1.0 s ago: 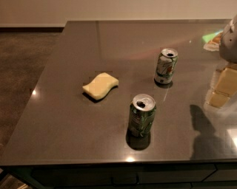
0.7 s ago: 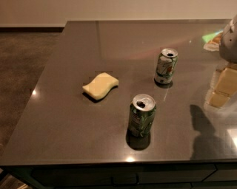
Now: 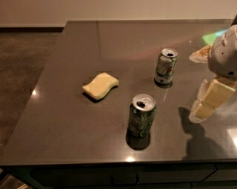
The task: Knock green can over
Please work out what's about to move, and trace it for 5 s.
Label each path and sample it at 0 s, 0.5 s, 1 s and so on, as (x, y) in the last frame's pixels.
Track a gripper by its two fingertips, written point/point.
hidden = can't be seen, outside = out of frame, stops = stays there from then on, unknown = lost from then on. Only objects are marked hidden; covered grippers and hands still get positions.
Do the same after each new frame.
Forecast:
green can: (142, 116) (142, 116) (142, 116) (142, 116) (142, 116) (142, 116) (145, 110) (149, 102) (152, 95) (152, 100) (150, 103)
robot gripper: (193, 119)/(191, 58) (175, 134)/(172, 70) (160, 145)/(156, 79) (148, 147)/(146, 83) (140, 148)/(139, 83) (132, 134)/(134, 93) (133, 119)/(136, 90) (136, 109)/(140, 82) (138, 104)/(142, 76) (140, 110)/(140, 83) (140, 116)/(139, 89)

